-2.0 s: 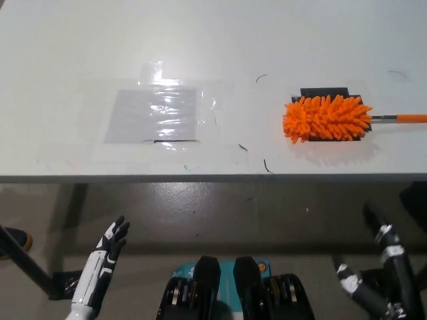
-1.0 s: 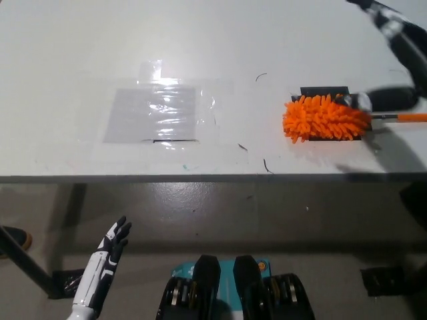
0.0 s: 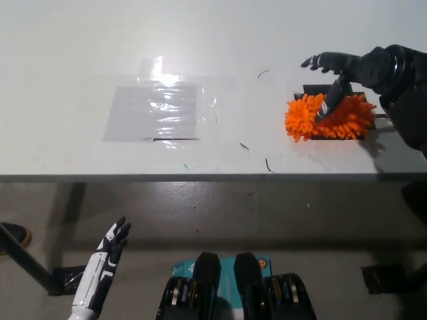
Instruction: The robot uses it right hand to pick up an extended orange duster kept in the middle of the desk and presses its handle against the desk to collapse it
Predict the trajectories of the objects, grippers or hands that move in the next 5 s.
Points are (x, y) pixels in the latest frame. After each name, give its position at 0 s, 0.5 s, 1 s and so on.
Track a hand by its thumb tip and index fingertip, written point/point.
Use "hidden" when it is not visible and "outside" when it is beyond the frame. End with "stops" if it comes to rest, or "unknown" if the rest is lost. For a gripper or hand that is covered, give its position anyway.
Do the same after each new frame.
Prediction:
orange duster: (348, 119) (348, 119) (348, 119) (347, 110) (347, 71) (348, 5) (366, 1) (360, 5) (349, 17) (346, 23) (338, 47)
right hand: (317, 120)/(301, 65) (322, 137)/(306, 86) (323, 141)/(308, 91) (325, 122)/(320, 81) (326, 80)/(322, 49) (330, 11)/(317, 0) outside outside outside (350, 2)/(375, 0) (320, 26)/(360, 15)

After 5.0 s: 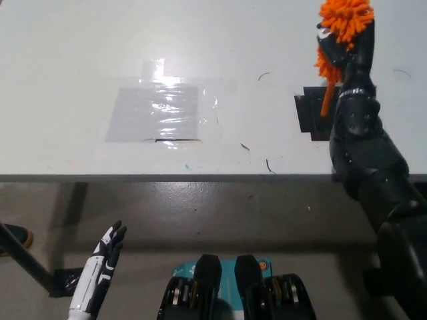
orange duster: (338, 47) (308, 60) (316, 53) (335, 40) (325, 83) (325, 105) stops
left hand: (122, 244)/(126, 227) (121, 244)/(125, 227) (120, 249)/(124, 232) (119, 252)/(123, 235) (120, 254)/(124, 236) (121, 254)/(125, 237) (121, 255)/(125, 237) (121, 252)/(125, 235) (124, 233)/(128, 216) (126, 217)/(130, 200) (126, 221)/(129, 204)
right hand: (320, 26)/(360, 15) (287, 58)/(325, 33) (295, 55)/(331, 24) (316, 46)/(340, 13) (306, 91)/(316, 55) (299, 115)/(288, 61) (282, 65)/(301, 8) (315, 46)/(377, 0) (328, 180)/(364, 74) (310, 268)/(349, 181) (300, 277)/(332, 197)

